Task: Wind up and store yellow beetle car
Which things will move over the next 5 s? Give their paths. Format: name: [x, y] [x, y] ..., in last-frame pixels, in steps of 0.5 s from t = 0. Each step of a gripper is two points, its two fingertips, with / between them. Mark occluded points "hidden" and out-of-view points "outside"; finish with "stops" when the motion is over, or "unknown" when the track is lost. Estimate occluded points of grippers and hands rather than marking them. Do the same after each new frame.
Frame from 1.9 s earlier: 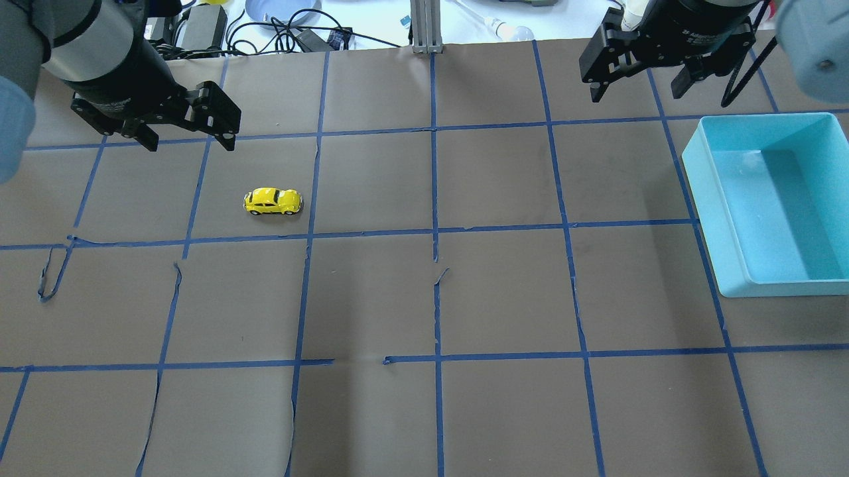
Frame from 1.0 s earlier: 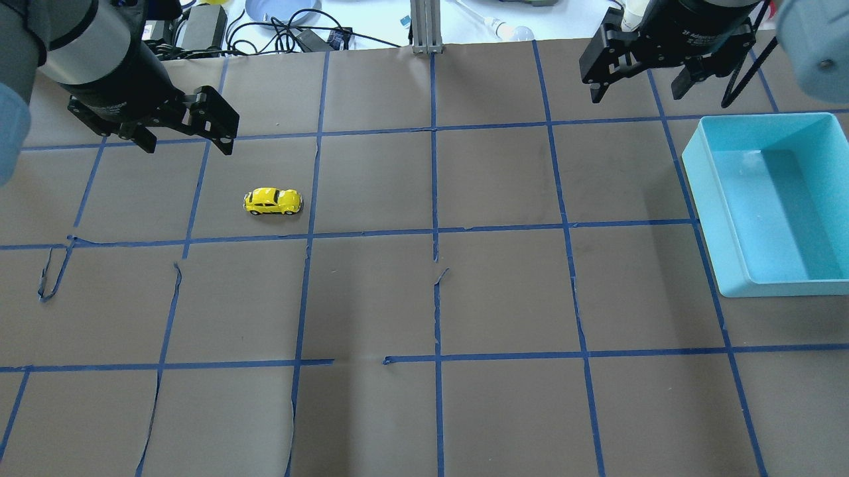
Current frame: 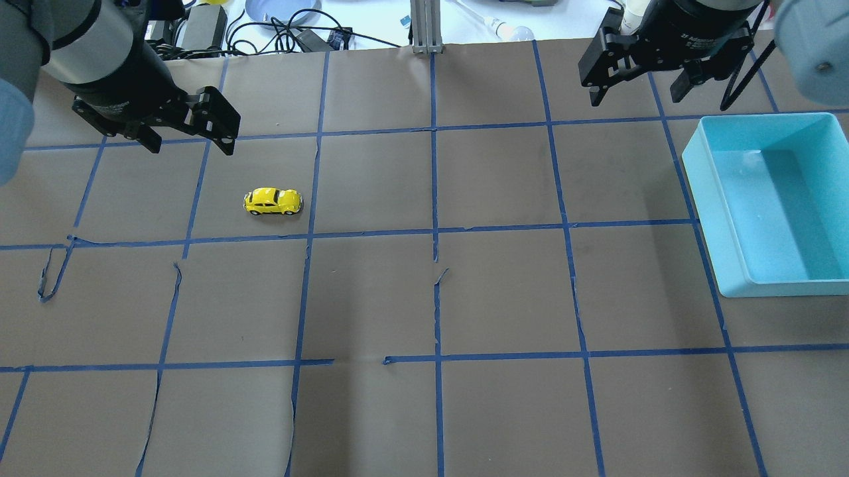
robot's left gripper: [161, 150]/[228, 150] [162, 150]/[230, 150] [161, 150]/[230, 151] [167, 142]/[232, 152] [213, 147]/[252, 177] [242, 152]/[259, 191] [262, 157]/[267, 197] [272, 174]/[275, 212] [273, 179]/[274, 215] stops

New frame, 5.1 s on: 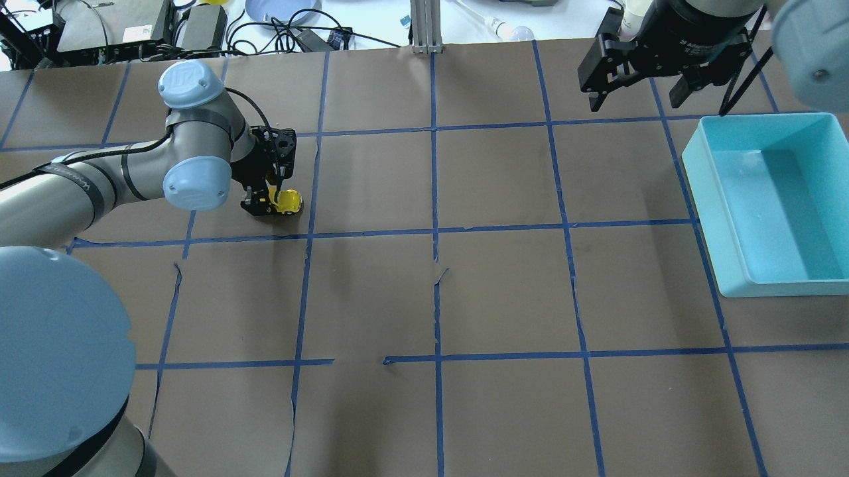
yellow toy beetle car: [273, 201] [273, 200] [258, 201] [240, 203] [221, 204] [218, 205] [268, 204] [396, 195] [524, 186] [637, 178] [658, 176]
robot's left gripper: [275, 183]/[271, 214] [275, 190]/[273, 208] [262, 192]/[260, 210] [239, 194]/[236, 212] [216, 198]/[213, 216] [210, 199]/[208, 217] [207, 184]/[202, 223] [215, 176]/[213, 214] [239, 148]/[248, 187] [230, 141]/[260, 173] [216, 146]/[266, 162]

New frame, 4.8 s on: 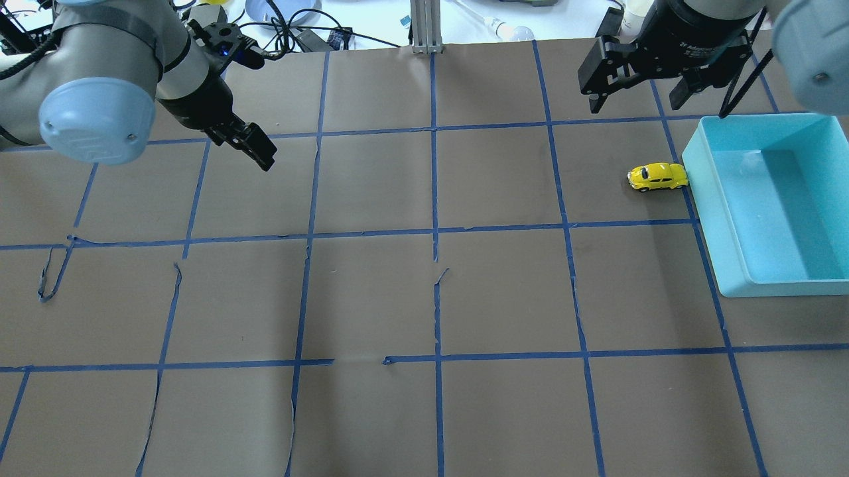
yellow toy beetle car: [658, 176] [658, 176] [658, 176] [658, 176] [658, 176] [658, 176] [658, 176] [659, 178] [661, 149] [690, 114] [738, 159]
robot's left gripper: [223, 144]/[267, 166] [196, 156]/[255, 164] [175, 163]/[241, 166] [170, 171]/[237, 172] [167, 179]/[234, 176] [167, 169]/[234, 166] [171, 159]/[237, 156] [172, 151]/[238, 149] stops
robot's right gripper: [596, 106]/[670, 103] [598, 107]/[671, 103] [610, 122]/[673, 108] [640, 166]/[672, 132] [660, 187]/[661, 144] [667, 184]/[652, 143] [672, 191]/[656, 155] [667, 188]/[656, 163] [667, 157]/[659, 138] [691, 119]/[683, 99] [769, 147]/[760, 127]

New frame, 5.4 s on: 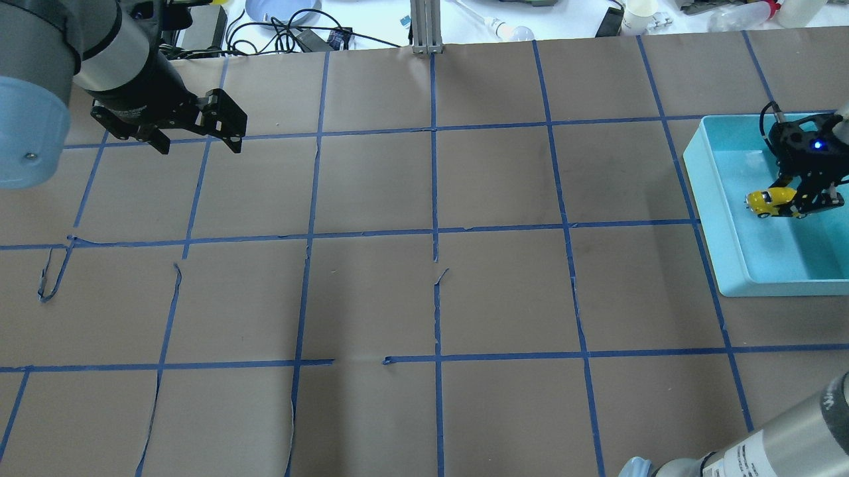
yellow toy beetle car: [776, 203] [772, 223] [771, 231] stops
robot's right gripper: [787, 204]/[778, 184] [782, 235]/[774, 214] [804, 217]/[790, 172] [804, 164]/[800, 112] [765, 117]/[783, 67] [644, 140]/[696, 109] [558, 131]/[627, 121] [551, 120]/[621, 114] [552, 120]/[622, 114] stops

